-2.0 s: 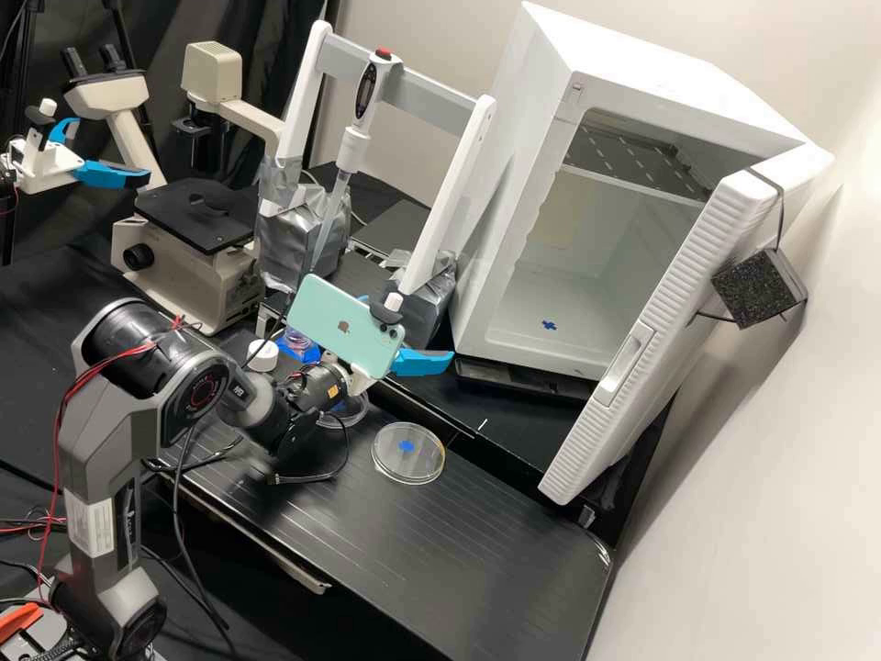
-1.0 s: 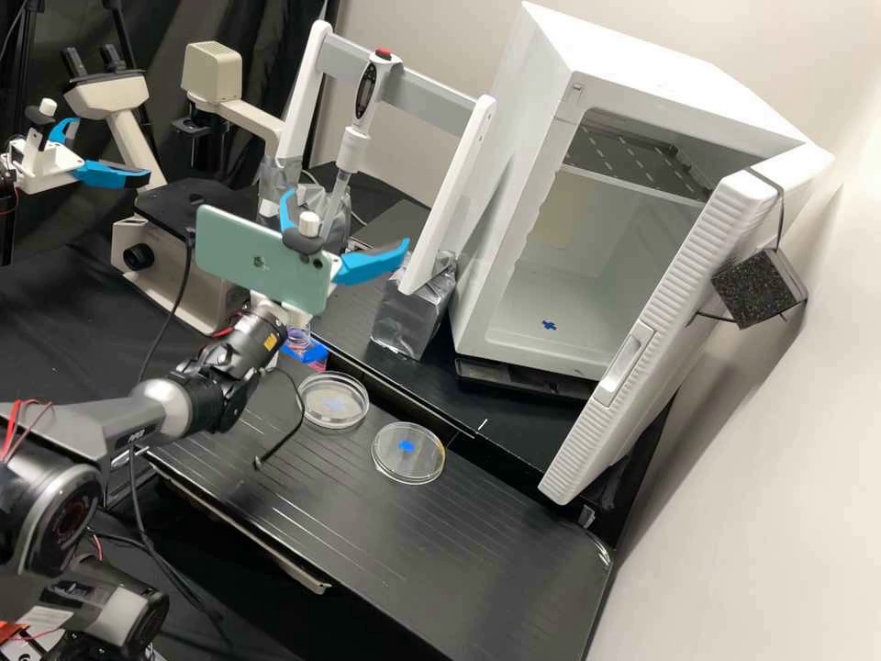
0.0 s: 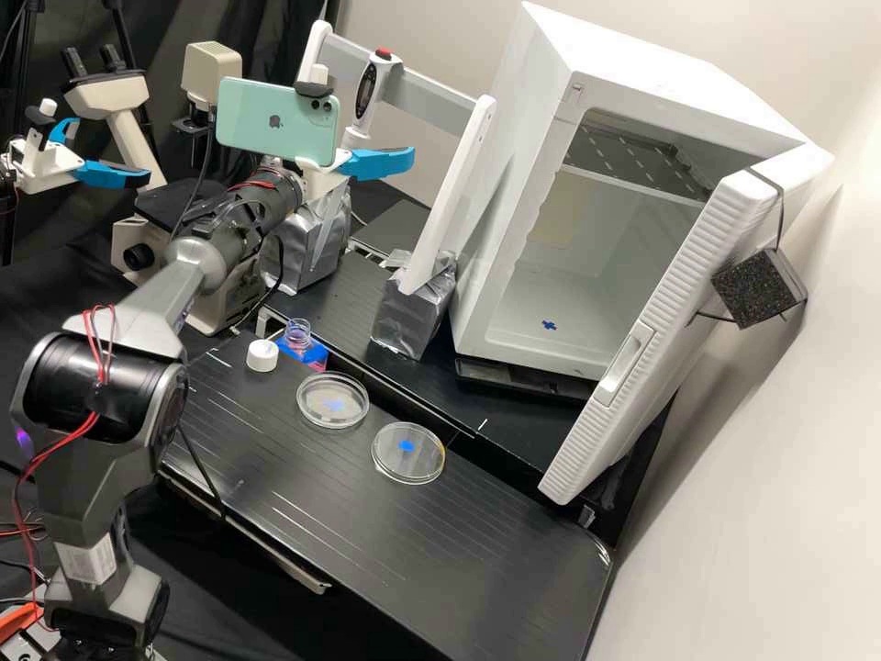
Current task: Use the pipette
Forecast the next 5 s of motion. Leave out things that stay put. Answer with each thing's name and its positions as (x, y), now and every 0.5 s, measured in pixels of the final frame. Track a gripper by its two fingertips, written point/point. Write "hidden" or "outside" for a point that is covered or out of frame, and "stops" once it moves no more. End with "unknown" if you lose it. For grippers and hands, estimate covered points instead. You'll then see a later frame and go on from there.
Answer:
white pipette with red button: (354, 146) (354, 146) (354, 146) (355, 146) (359, 146) (360, 144) (361, 143) (368, 139) (399, 135) (391, 160) (367, 173)
robot's right gripper: (407, 153)/(314, 128) (373, 135)/(348, 129) (386, 149)/(362, 142) (387, 148)/(363, 141) (386, 150)/(362, 143) (383, 139)/(357, 131) (381, 138)/(355, 130) (392, 132)/(366, 124) (424, 125)/(399, 114) (421, 159)/(395, 141) (395, 168)/(369, 149)

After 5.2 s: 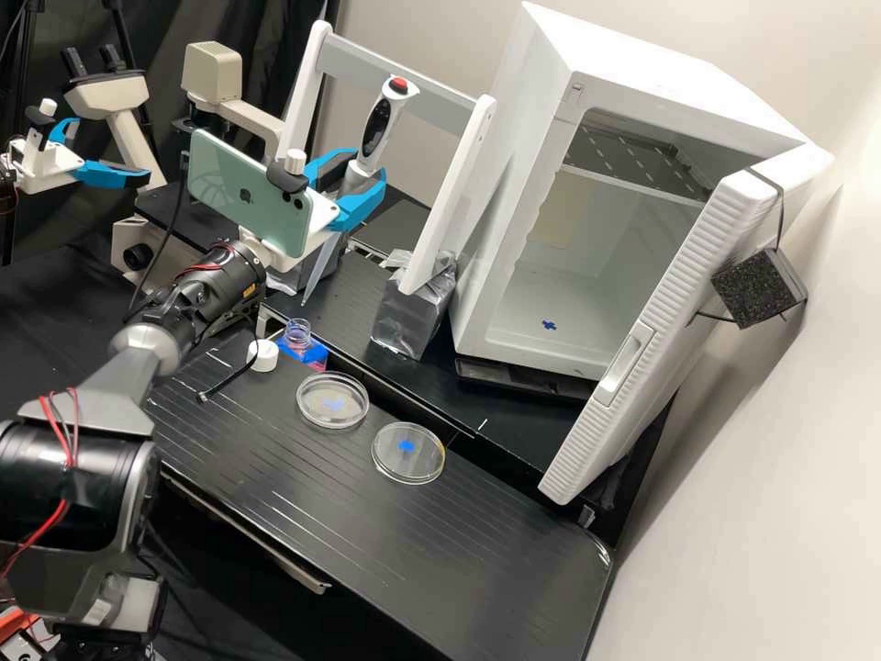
white pipette with red button: (358, 178) (356, 200) (362, 213) (359, 218) (342, 227) (318, 238) (301, 245) (309, 257) (322, 263) (321, 224) (329, 236)
robot's right gripper: (380, 177)/(355, 160) (376, 197)/(353, 181) (390, 212)/(368, 194) (381, 211)/(359, 193) (373, 218)/(352, 202) (333, 236)/(310, 221) (316, 235)/(292, 222) (326, 248)/(303, 237) (340, 258)/(317, 245) (343, 221)/(318, 206) (354, 188)/(327, 170)

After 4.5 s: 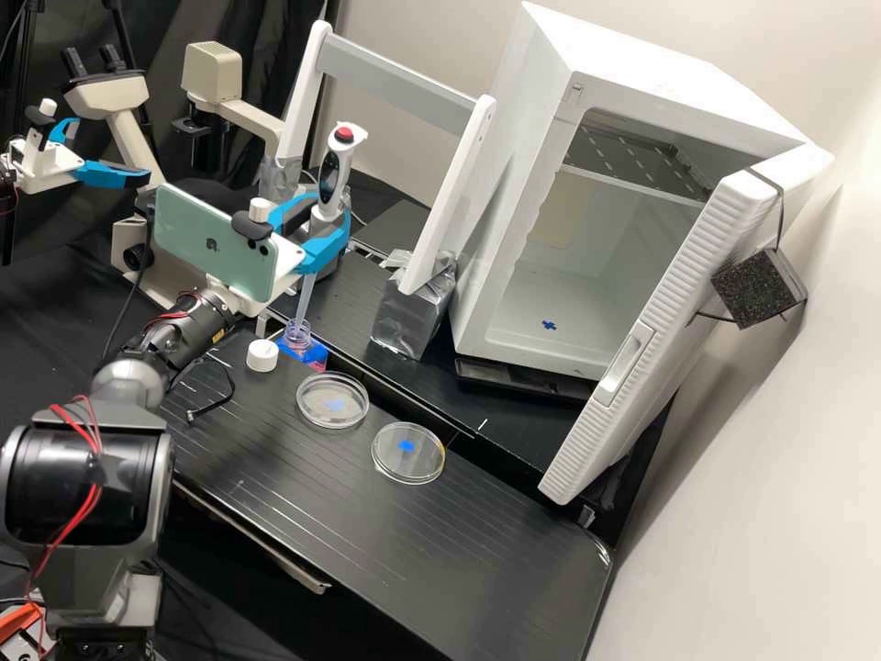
white pipette with red button: (321, 224) (329, 236) (337, 248) (347, 259) (362, 266) (352, 252) (350, 239) (358, 211) (373, 180) (388, 149) (388, 139)
robot's right gripper: (343, 221)/(318, 206) (354, 188)/(327, 170) (387, 239)/(359, 222) (374, 261)/(344, 249) (387, 265)/(358, 252) (374, 246)/(344, 233) (377, 252)/(347, 238) (372, 175)/(340, 164) (388, 107)/(358, 98) (398, 122)/(371, 118) (411, 117)/(383, 109)

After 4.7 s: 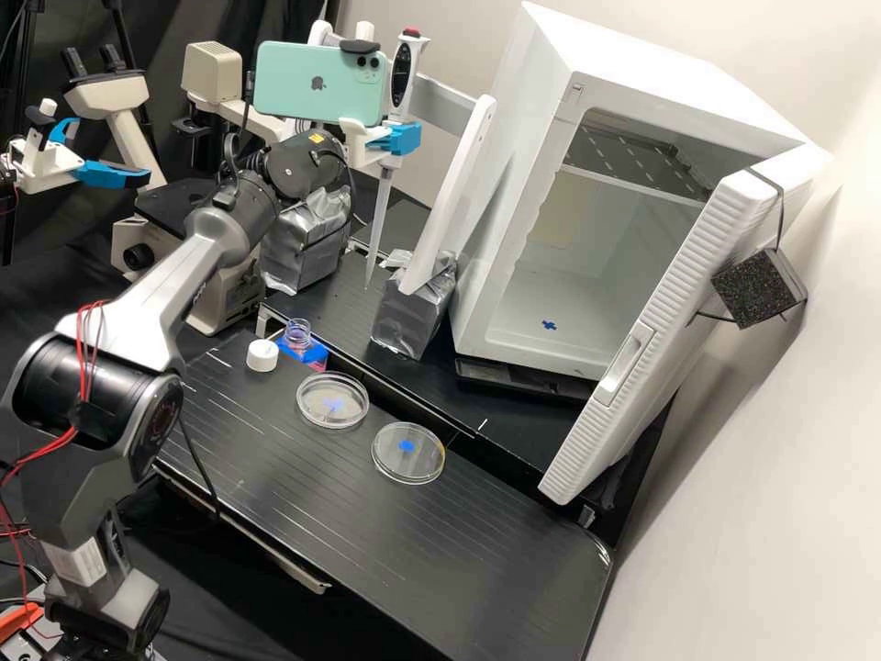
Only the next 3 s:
white pipette with red button: (394, 136) (384, 140) (374, 145) (363, 149) (355, 145) stops
robot's right gripper: (416, 127)/(389, 122) (405, 118)/(377, 110) (396, 132)/(369, 126) (419, 145)/(325, 124) (404, 152)/(309, 137) (425, 170)/(323, 122) (423, 290)/(325, 223)

